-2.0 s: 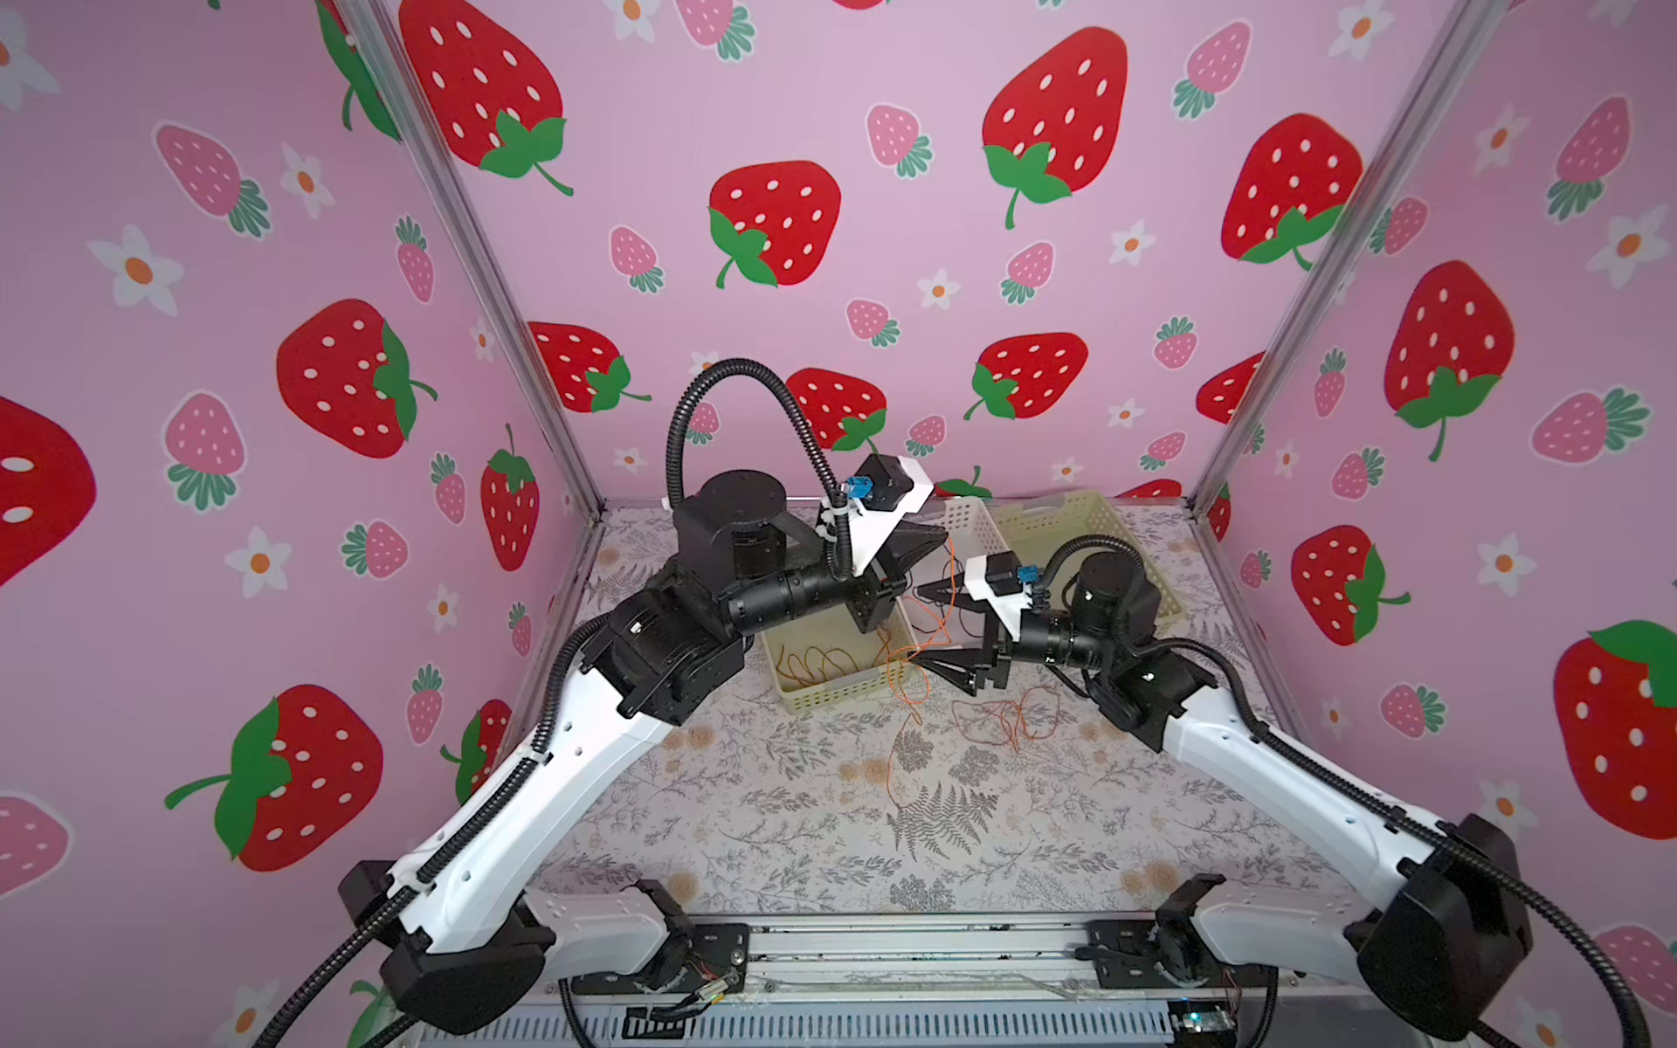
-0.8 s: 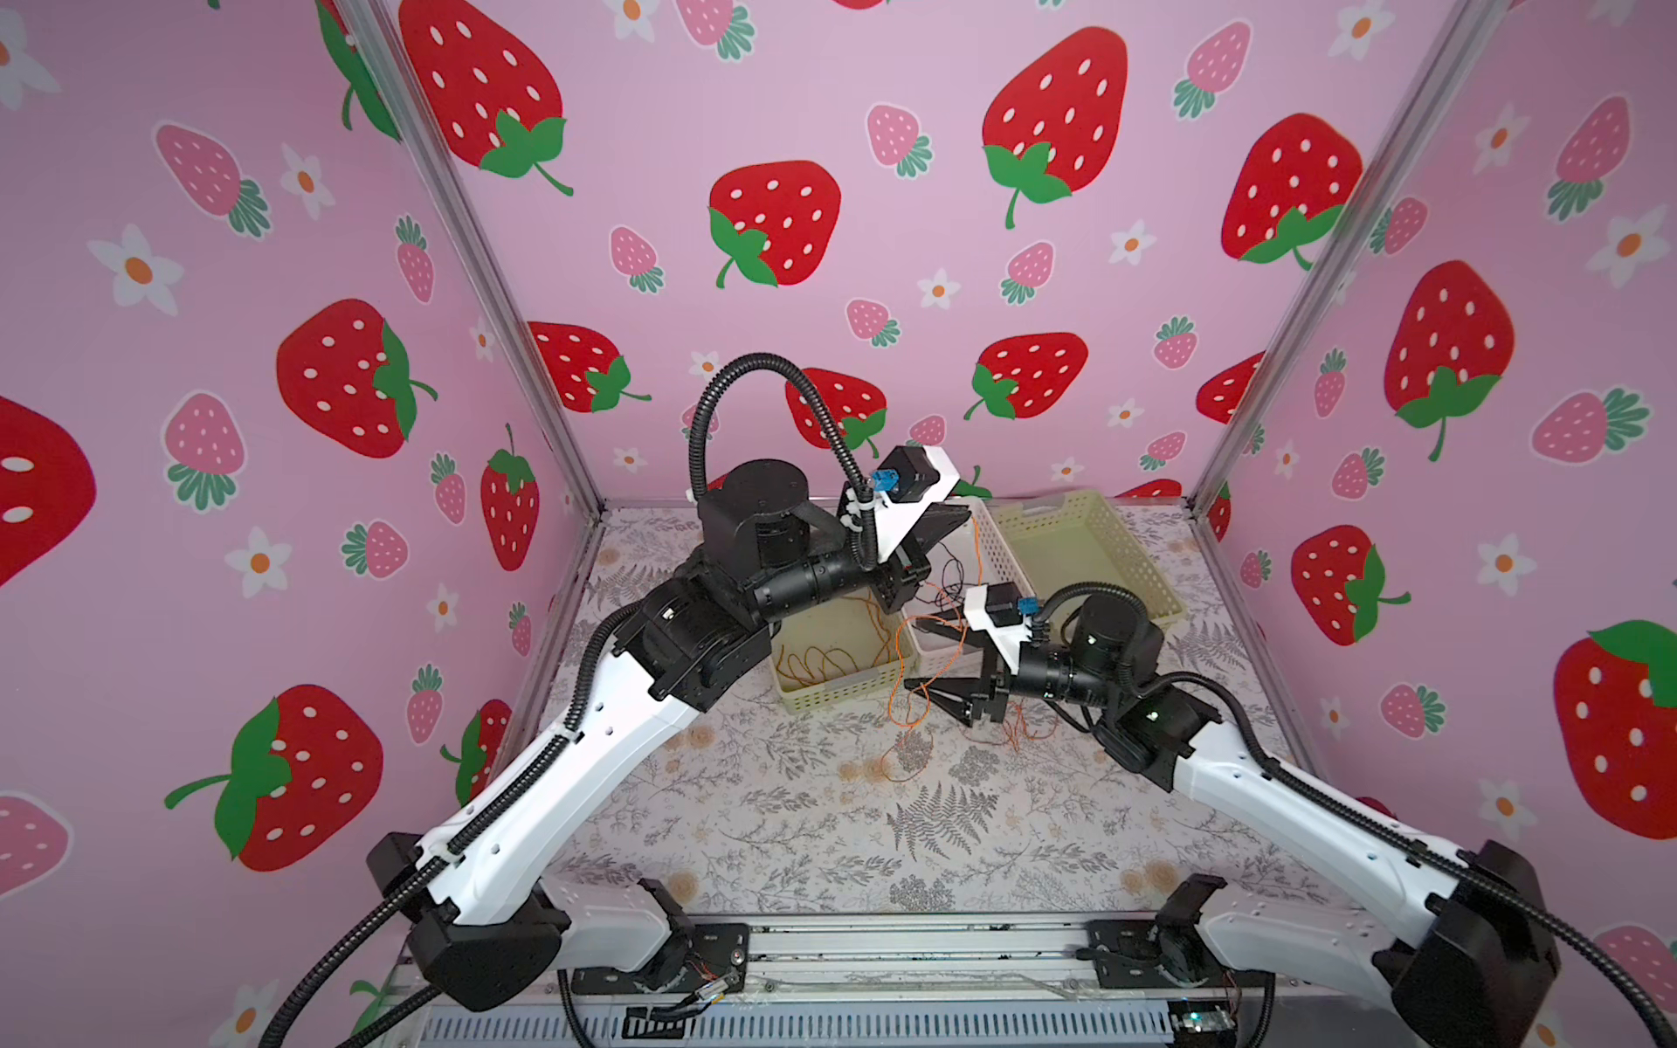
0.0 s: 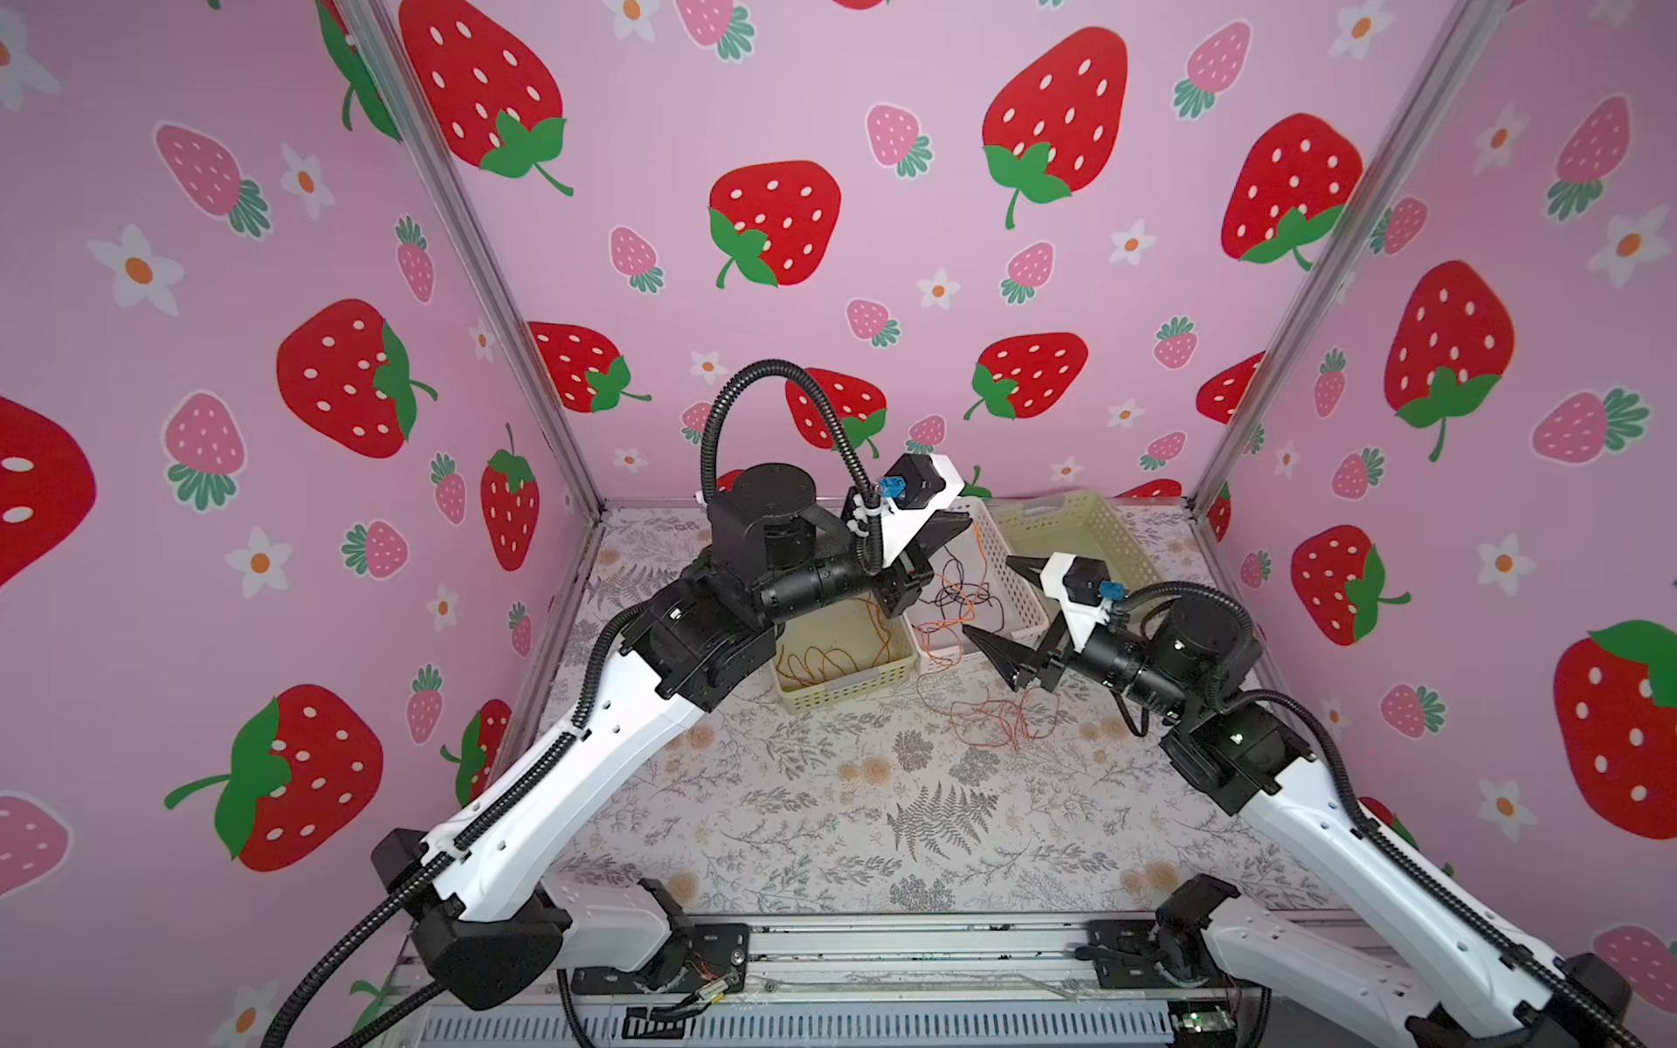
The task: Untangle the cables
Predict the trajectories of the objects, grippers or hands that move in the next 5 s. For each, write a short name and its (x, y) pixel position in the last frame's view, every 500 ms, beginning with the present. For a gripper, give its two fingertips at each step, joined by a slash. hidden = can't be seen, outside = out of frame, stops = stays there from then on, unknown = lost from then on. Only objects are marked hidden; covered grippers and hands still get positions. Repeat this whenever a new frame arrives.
orange cable: (946, 603) (964, 596) (975, 591) (1036, 496) (1057, 460) (1068, 541) (1078, 584) stops
robot's left gripper: (970, 522)/(970, 522) (998, 547)/(998, 547) (989, 526)/(992, 532) (882, 471)/(950, 529) (846, 537)/(909, 580) (853, 575)/(908, 614) (870, 605)/(918, 642) (917, 691)/(953, 735) (951, 684)/(987, 703) (941, 725)/(976, 725) (963, 729)/(966, 729)
robot's right gripper: (972, 633)/(1013, 571) (949, 604)/(979, 555) (972, 589)/(972, 589) (1052, 452)/(1052, 452) (1088, 398)/(1088, 398) (1086, 489)/(1086, 489) (1067, 540)/(1092, 536) (1088, 524)/(1132, 520) (1087, 602)/(1131, 603) (1080, 625)/(1123, 625) (1070, 630)/(1109, 629)

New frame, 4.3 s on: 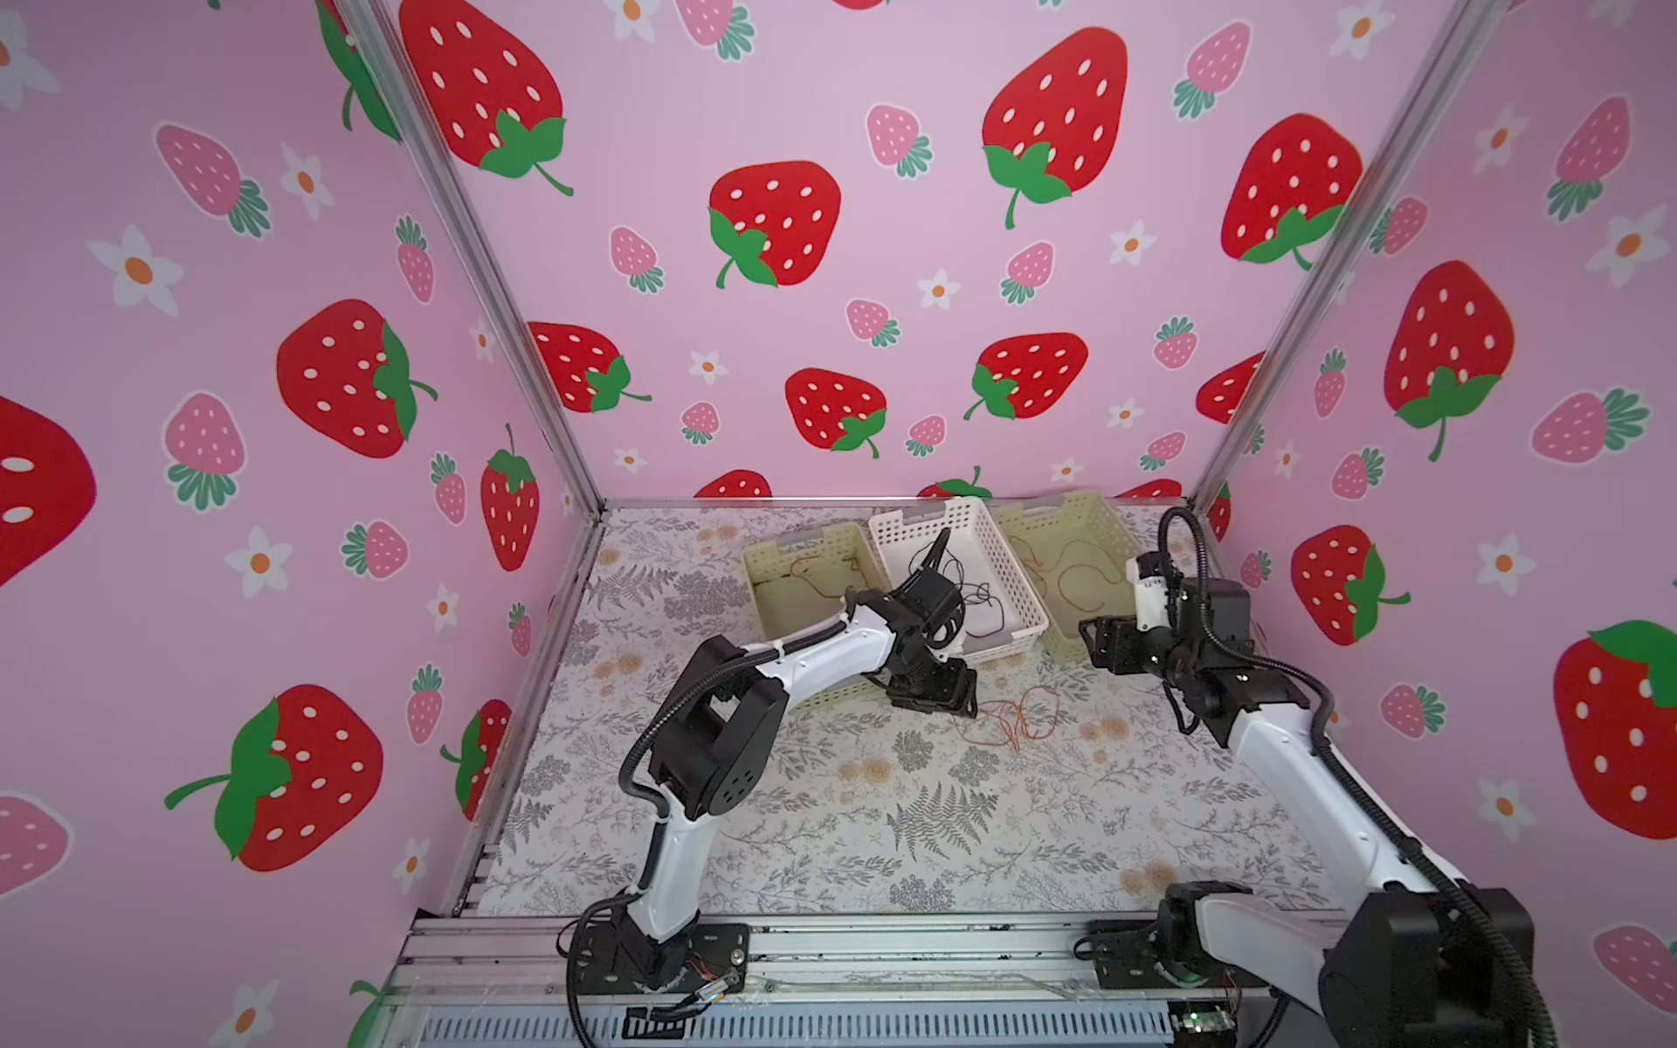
orange cable: (1006, 718) (1004, 717) (1003, 716) (1001, 715) (997, 709) (986, 696) (963, 673) (924, 664) (890, 696) (918, 668) (962, 621)
robot's left gripper: (938, 711)/(977, 716) (957, 730)/(972, 729) (960, 713)/(960, 713) (962, 700)/(962, 700) (961, 688)/(961, 688) (949, 678)/(949, 678) (915, 644)/(915, 644) (877, 615)/(877, 615) (878, 645)/(878, 645) (887, 626)/(887, 626) (928, 597)/(928, 597)
robot's right gripper: (1082, 622)/(1125, 623) (1077, 629)/(1117, 630) (1043, 641)/(1082, 632) (977, 677)/(1009, 649) (961, 672)/(983, 650) (993, 654)/(1011, 644) (1007, 656)/(1021, 649) (1018, 661)/(1032, 655) (1008, 679)/(1022, 672) (955, 721)/(978, 688) (944, 721)/(962, 675)

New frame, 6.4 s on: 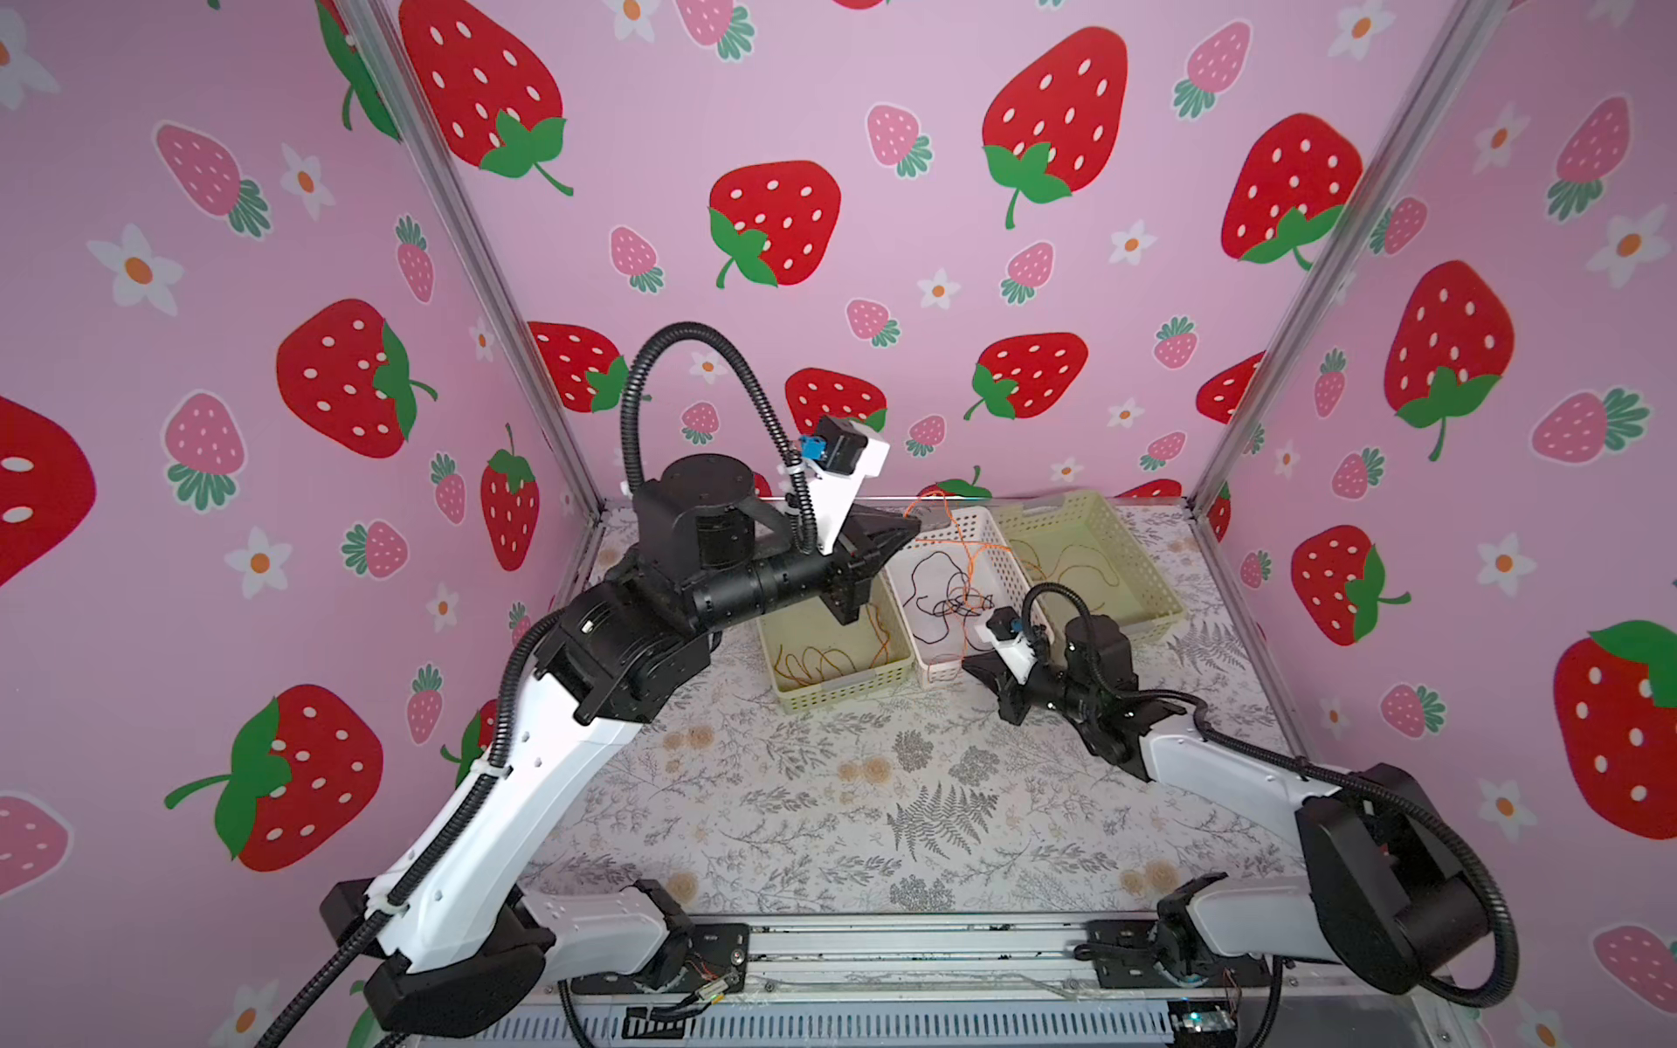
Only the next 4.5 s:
orange cable: (964, 569) (925, 521) (998, 519) (1044, 535) (1064, 579) stops
robot's left gripper: (917, 525)/(917, 525) (805, 488)/(805, 488) (902, 480)/(902, 480) (1027, 486)/(1027, 486) (1058, 537)/(1058, 537) (1057, 557)/(1079, 568) (1022, 536)/(1061, 555) (763, 584)/(833, 596) (643, 694)/(707, 681) (658, 655)/(716, 645)
robot's right gripper: (967, 660)/(967, 660) (1130, 615)/(1130, 615) (1171, 564)/(1171, 564) (1132, 560)/(1132, 560) (1116, 556)/(1157, 561) (1144, 558)/(1196, 571) (1159, 547)/(1215, 560) (1142, 639)/(1211, 651) (1117, 646)/(1180, 654) (1097, 632)/(1160, 632)

